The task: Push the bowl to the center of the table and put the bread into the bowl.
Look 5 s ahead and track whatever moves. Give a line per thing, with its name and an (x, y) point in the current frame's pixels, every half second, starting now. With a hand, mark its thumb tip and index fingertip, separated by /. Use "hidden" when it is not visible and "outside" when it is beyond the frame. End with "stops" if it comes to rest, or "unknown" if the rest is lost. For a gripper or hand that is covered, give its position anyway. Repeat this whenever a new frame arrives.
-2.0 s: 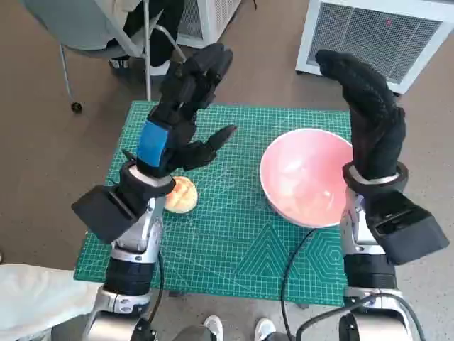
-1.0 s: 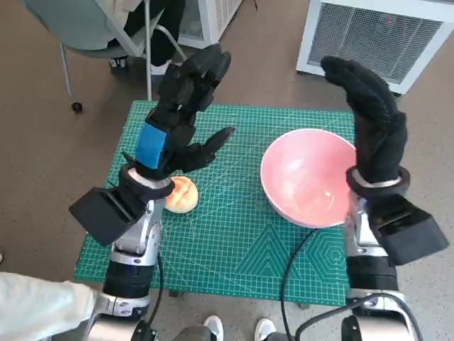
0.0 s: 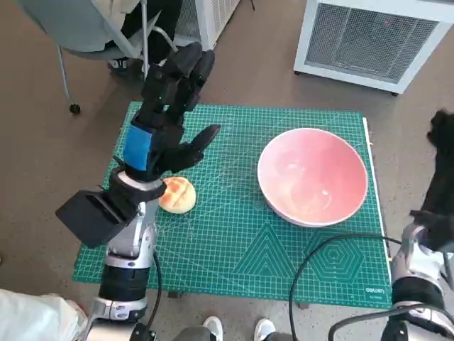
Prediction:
pink bowl: (314, 178) (314, 178) (314, 178) (295, 173) (277, 173) (269, 172) stops
left robot hand: (219, 126)/(199, 44) (219, 127)/(199, 45) (214, 127)/(193, 47) (206, 130)/(185, 52) (196, 132)/(173, 56) (183, 138)/(156, 62) (153, 159)/(143, 87) (118, 188)/(135, 124) (111, 213)/(141, 156) (105, 237)/(146, 188) (100, 258)/(150, 215)
right robot hand: (453, 129)/(441, 114) (435, 159)/(405, 146) (398, 157)/(372, 150) (367, 144)/(341, 139) (349, 133)/(325, 130) (342, 123)/(319, 121) (364, 106)/(326, 92) (397, 91)/(335, 60) (396, 101)/(326, 64) (395, 111)/(317, 69) (395, 119)/(311, 72)

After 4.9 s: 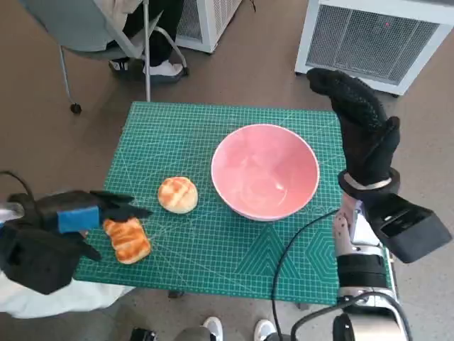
long striped bread roll: (127, 234) (128, 232) (133, 227) (133, 227) (133, 202) (157, 161) (220, 150) (257, 149) (255, 163) (253, 178) (263, 183)
left robot hand: (99, 257)/(150, 213) (102, 264)/(150, 224) (116, 259)/(160, 222) (121, 254)/(158, 227) (122, 226)/(157, 203) (144, 186)/(183, 160) (209, 176)/(248, 153) (244, 169)/(284, 143) (233, 168)/(275, 128) (223, 166)/(266, 113) (198, 168)/(239, 106)
right robot hand: (394, 119)/(310, 72) (397, 117)/(313, 70) (392, 118)/(310, 72) (389, 120)/(310, 75) (390, 121)/(312, 77) (394, 120)/(316, 76) (395, 122)/(316, 77) (396, 123)/(317, 78) (399, 126)/(320, 81) (401, 130)/(322, 83) (402, 131)/(324, 85)

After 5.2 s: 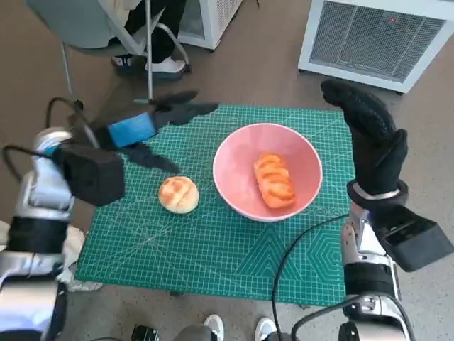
round bread bun: (178, 195) (178, 195) (178, 195) (178, 195) (177, 193) (176, 177) (193, 134) (219, 150) (240, 170) (241, 184) (243, 184)
left robot hand: (179, 171)/(216, 107) (164, 191)/(199, 131) (167, 200)/(202, 148) (166, 208)/(206, 170) (169, 208)/(206, 179) (173, 193)/(200, 170) (191, 156)/(218, 124) (214, 170)/(247, 139) (232, 182)/(270, 149) (236, 174)/(277, 120) (239, 142)/(254, 63)
right robot hand: (402, 131)/(324, 85) (397, 129)/(320, 84) (395, 127)/(318, 82) (400, 126)/(320, 82) (402, 127)/(322, 82) (399, 129)/(321, 84) (398, 129)/(319, 84) (400, 129)/(321, 84) (402, 129)/(323, 83) (406, 130)/(327, 83) (413, 124)/(330, 72)

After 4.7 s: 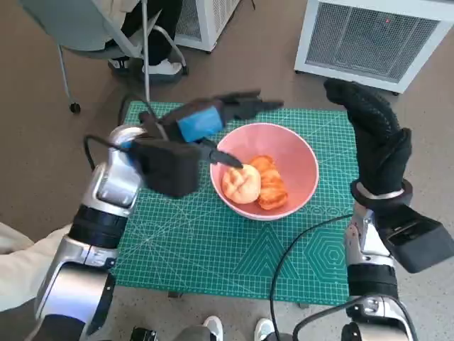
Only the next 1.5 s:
left robot hand: (241, 166)/(282, 104) (237, 125)/(236, 35) (229, 107)/(208, 8) (227, 110)/(206, 17)
right robot hand: (406, 131)/(328, 83) (418, 119)/(331, 64) (429, 112)/(336, 51) (432, 107)/(337, 44)

